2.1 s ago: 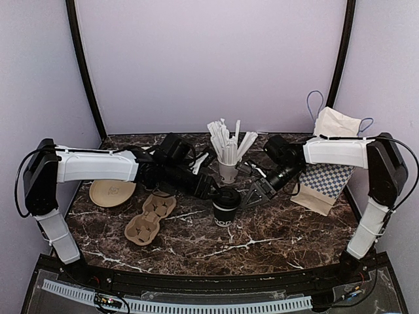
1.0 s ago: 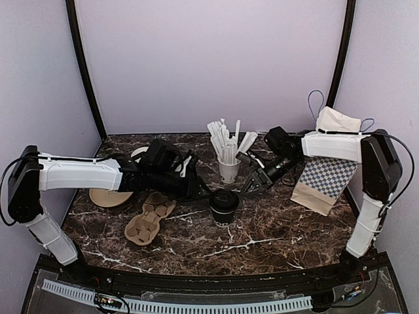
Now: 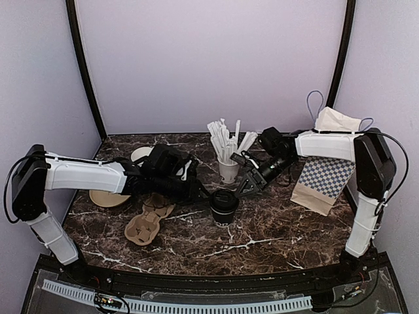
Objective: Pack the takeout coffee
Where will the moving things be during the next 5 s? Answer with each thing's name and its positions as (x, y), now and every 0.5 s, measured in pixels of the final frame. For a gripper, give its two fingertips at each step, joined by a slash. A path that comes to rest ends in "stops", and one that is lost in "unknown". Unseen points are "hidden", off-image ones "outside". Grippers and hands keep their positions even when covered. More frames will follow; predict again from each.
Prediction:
robot's left gripper: (204, 201)/(211, 198) (204, 201)/(211, 199) (206, 203)/(212, 201) (206, 205)/(211, 204) (209, 201)/(212, 201) (200, 200)/(208, 200) (198, 192)/(209, 194) (189, 139)/(207, 151) (155, 128)/(175, 134) stops
robot's right gripper: (236, 196)/(240, 195) (235, 197)/(238, 197) (235, 198)/(239, 198) (235, 199)/(239, 199) (235, 200)/(240, 197) (240, 199)/(245, 195) (242, 199)/(247, 195) (239, 189)/(241, 176) (232, 204)/(230, 182) (228, 210)/(226, 190) (228, 208)/(228, 190)

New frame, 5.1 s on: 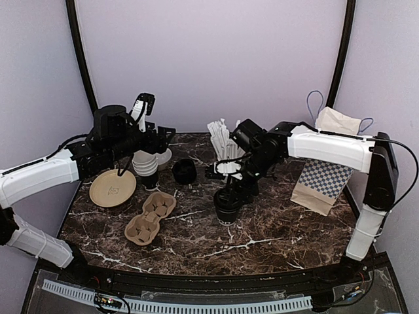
black lidded coffee cup: (228, 206) (216, 195) (204, 195) stops
robot's left gripper: (153, 125)/(174, 131) (151, 123)/(171, 130) (140, 114)/(161, 119) (137, 114)/(159, 118) (140, 113)/(157, 117) (151, 135)/(165, 139) (148, 148)/(160, 152) (151, 155)/(157, 158) (151, 154)/(156, 157) stops
robot's right gripper: (229, 207)/(228, 189) (217, 194)/(218, 177) (202, 194)/(206, 178) (200, 192)/(206, 173) (216, 180)/(221, 161) (239, 183)/(243, 166) (239, 182)/(244, 167) (239, 184)/(243, 168) stops

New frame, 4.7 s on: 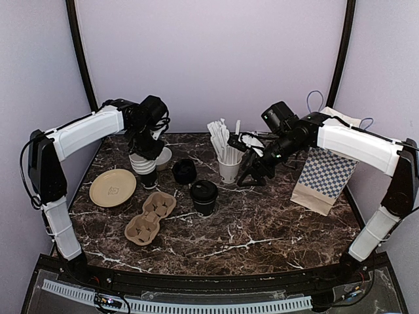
black paper cup with white interior: (144, 162) (146, 159) (147, 159) (148, 160) (147, 159) (151, 159) (149, 156) (145, 151) (197, 175) (230, 209) (238, 227)
robot's left gripper: (152, 157)/(153, 158) (153, 154)/(154, 154) (153, 152)/(154, 152) (157, 154)/(158, 154) (154, 154)/(155, 155) (165, 154)/(165, 155) (157, 151)/(158, 151) (151, 141)/(152, 141) (185, 136)/(186, 137) (228, 213)/(228, 215) (242, 232)/(242, 234)
robot's right gripper: (239, 185)/(243, 169) (238, 186)/(242, 171) (238, 186)/(242, 171) (237, 186)/(240, 172) (236, 186)/(240, 172) (236, 186)/(239, 172) (236, 186)/(239, 172) (236, 187)/(240, 173) (244, 178)/(248, 165) (259, 156)/(266, 145) (258, 156)/(265, 146)

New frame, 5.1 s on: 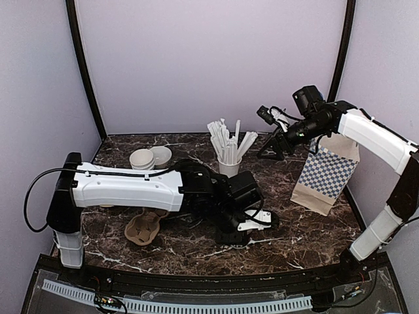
black lidded coffee cup: hidden hidden (204, 198) (204, 198) (204, 198) (198, 195) (192, 193) (159, 191) (130, 188) (137, 188) (136, 189)
robot's left gripper: (242, 233)/(242, 236) (242, 226)/(242, 242) (202, 155)/(218, 179) (199, 169)/(216, 187) (199, 178)/(214, 195) (198, 184)/(210, 197) (185, 176)/(198, 190) (127, 166)/(145, 173) (119, 175)/(137, 181) (127, 176)/(144, 181) (126, 177)/(144, 182)

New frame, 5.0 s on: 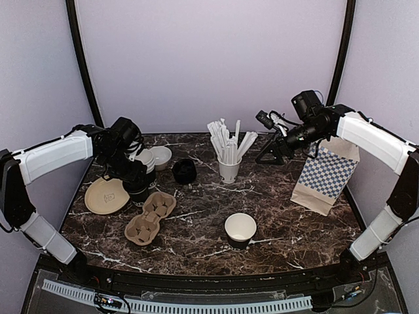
black paper cup with white interior: (240, 231) (240, 231) (240, 231) (240, 231) (237, 229) (235, 225) (234, 216) (234, 213) stops
robot's left gripper: (127, 177)/(144, 182) (122, 168)/(143, 174) (163, 152)/(179, 161) (168, 155)/(184, 164) (167, 155)/(183, 164) (167, 155)/(183, 165) (168, 156)/(184, 166) (170, 160)/(185, 170) (181, 163)/(193, 170) (188, 168)/(197, 172) (190, 170)/(195, 172)
robot's right gripper: (257, 161)/(263, 151) (257, 161)/(263, 151) (253, 187)/(252, 171) (251, 242)/(242, 221) (245, 233)/(240, 218) (241, 230)/(239, 221) (240, 224)/(239, 222) (240, 221)/(236, 205) (262, 192)/(264, 178) (259, 189)/(261, 175) (259, 188)/(261, 174)

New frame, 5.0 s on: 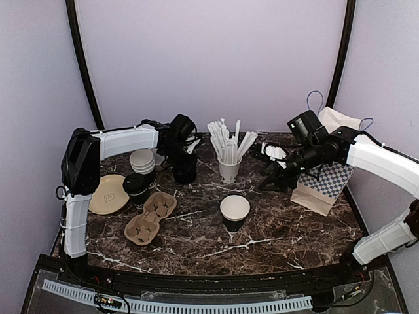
black plastic lid: (185, 167) (182, 154) (179, 142) (182, 131) (189, 121) (196, 111) (201, 108) (204, 113) (214, 131) (221, 180) (229, 157)
robot's left gripper: (190, 170)/(195, 172) (192, 169)/(194, 170) (188, 161)/(190, 161) (187, 122)/(188, 122) (193, 118)/(194, 118) (196, 108)/(195, 109) (202, 112)/(202, 112) (204, 113)/(204, 114) (186, 121)/(193, 128) (168, 124)/(181, 135) (168, 126)/(181, 136)
robot's right gripper: (259, 188)/(261, 174) (259, 189)/(261, 175) (258, 188)/(260, 174) (243, 156)/(245, 144) (221, 128)/(220, 126) (221, 107)/(211, 115) (212, 108)/(202, 119) (210, 109)/(202, 117) (213, 126)/(214, 136) (221, 173)/(229, 188) (224, 163)/(231, 178)

